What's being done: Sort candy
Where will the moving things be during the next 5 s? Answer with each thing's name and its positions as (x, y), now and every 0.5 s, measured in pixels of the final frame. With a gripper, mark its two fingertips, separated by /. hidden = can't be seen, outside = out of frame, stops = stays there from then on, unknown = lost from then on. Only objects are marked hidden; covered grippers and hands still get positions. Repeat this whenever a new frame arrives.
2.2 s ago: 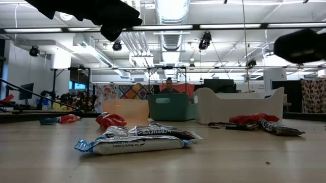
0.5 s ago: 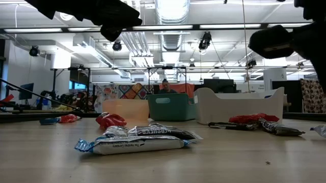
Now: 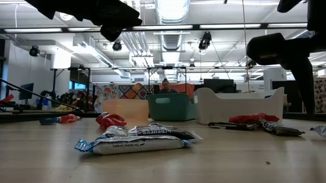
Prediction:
white and blue candy bar: (322, 131) (323, 131) (319, 131) (301, 97) (198, 35) (172, 47) (172, 62) (180, 72) (179, 70) hidden hidden
robot's left gripper: (140, 22)/(138, 17) (140, 23)/(138, 18) (140, 23)/(138, 18) (140, 22)/(138, 17) (136, 15)/(135, 12) (124, 22)/(123, 20) (125, 25)/(123, 24) (125, 31)/(124, 31) (125, 33)/(124, 32) (123, 37)/(122, 36) (117, 50)/(116, 47)
robot's right gripper: outside/(317, 117) outside/(320, 140) outside (298, 102)/(293, 101) (198, 42)/(197, 42) (171, 50)/(171, 51) (173, 66)/(174, 67) (179, 74)/(180, 74) (177, 70)/(178, 70) (175, 69)/(180, 71) (179, 52)/(183, 57)

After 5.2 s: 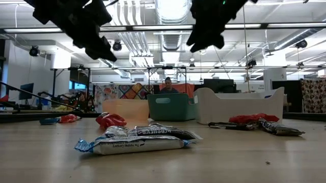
red wrapped candy: (105, 120) (105, 120) (105, 120) (106, 119) (118, 85) (138, 34) (152, 28) (158, 24) (156, 23) (178, 42) (211, 67)
robot's left gripper: (114, 60)/(111, 57) (101, 94)/(91, 93) (109, 106)/(97, 110) (107, 120)/(99, 125) (112, 106)/(111, 106) (143, 20)/(142, 19) (156, 34)/(155, 33) (159, 35)/(158, 34) (157, 34)/(156, 33) (150, 54)/(142, 48) (113, 88)/(108, 83)
robot's right gripper: (189, 45)/(192, 51) (214, 37)/(215, 47) (219, 43)/(220, 54) (219, 43)/(219, 54) (195, 43)/(191, 53) (171, 8)/(167, 15) (160, 5)/(155, 14) (146, 10)/(140, 19) (144, 12)/(144, 13) (152, 19)/(152, 21) (210, 69)/(210, 69)

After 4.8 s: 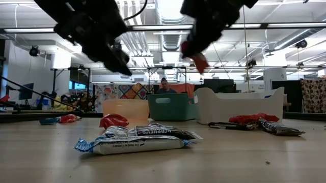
red wrapped candy: (195, 57) (236, 81) (237, 86) hidden hidden hidden hidden hidden hidden hidden hidden
red wrapped candy: (68, 118) (68, 118) (68, 118) (68, 118) (68, 118) (68, 118) (68, 118) (68, 118) (70, 118) (76, 118) (77, 118)
robot's left gripper: (129, 74)/(121, 69) (98, 98)/(93, 94) (74, 106)/(70, 104) (62, 94)/(59, 94) (51, 88)/(51, 88) (57, 101)/(64, 102) (42, 113)/(54, 115) (47, 120)/(60, 122) (48, 121)/(54, 122) (63, 114)/(63, 114) (67, 101)/(69, 100)
robot's right gripper: (185, 57)/(185, 58) (227, 85)/(227, 85) (228, 91)/(228, 91) (224, 87)/(223, 87) (217, 82)/(216, 82) stops

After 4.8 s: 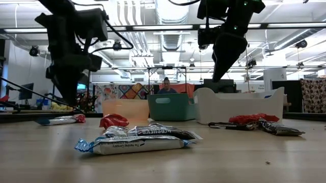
white and blue candy bar: (56, 121) (56, 121) (56, 121) (56, 121) (56, 121) (60, 121) (62, 120) (76, 101) (98, 57) (102, 52) (106, 54)
robot's left gripper: (71, 105)/(71, 105) (62, 105)/(67, 106) (67, 99)/(68, 104) (66, 103)/(68, 107) (61, 114)/(64, 117) (58, 123)/(61, 125) (60, 122)/(61, 124) (76, 101)/(78, 102) (97, 57)/(99, 58) (99, 52)/(101, 54) (104, 42)/(106, 44)
robot's right gripper: (215, 81)/(214, 82) (215, 81)/(214, 82) (211, 76)/(209, 79) (204, 74)/(204, 76) (200, 71)/(199, 74) (197, 70)/(197, 72) (189, 65)/(189, 68) (159, 49)/(160, 54) (124, 54)/(128, 60) (115, 40)/(117, 48) (113, 35)/(115, 43)

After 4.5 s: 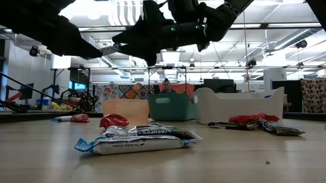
white and blue candy bar: (102, 52) (106, 54) (110, 57) (137, 68) (178, 85) hidden hidden hidden hidden hidden hidden
red wrapped candy: (79, 118) (79, 118) (79, 118) (79, 118) (79, 118) (79, 118) (79, 118) (79, 118) (79, 118) (79, 118) (95, 98)
robot's left gripper: (99, 52)/(101, 54) (104, 42)/(106, 44) (104, 41)/(107, 42) (112, 53)/(115, 52) (113, 86)/(110, 87) (86, 104)/(82, 105) (82, 107)/(80, 108) (88, 100)/(91, 102) (82, 110)/(89, 112) (80, 118)/(85, 121) (87, 110)/(87, 110)
robot's right gripper: (115, 40)/(117, 48) (113, 35)/(115, 43) (115, 43)/(115, 44) (150, 62)/(151, 62) (178, 81)/(178, 81) (175, 93)/(176, 93) (174, 93)/(177, 94) (181, 77)/(183, 79) (180, 70)/(182, 73) (179, 69)/(181, 72) (177, 66)/(178, 69)

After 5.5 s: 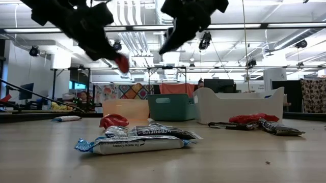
red wrapped candy: (122, 63) (140, 48) (147, 42) (148, 42) (173, 56) (187, 64) hidden hidden hidden hidden hidden
robot's left gripper: (121, 60)/(121, 59) (137, 45)/(137, 44) (145, 37)/(145, 36) (146, 35)/(145, 34) (147, 36)/(145, 32) (137, 57)/(135, 52) (103, 97)/(103, 96) (77, 108)/(80, 108) (75, 107)/(79, 108) (65, 109)/(72, 112) (64, 117)/(71, 120)
robot's right gripper: (164, 49)/(161, 52) (152, 35)/(148, 37) (153, 37)/(149, 39) (152, 38)/(151, 38) (160, 41)/(160, 41) (212, 69)/(212, 69) (231, 85)/(231, 85) (225, 81)/(225, 81) (224, 80)/(224, 80) (222, 80)/(222, 80) (221, 80)/(221, 80)

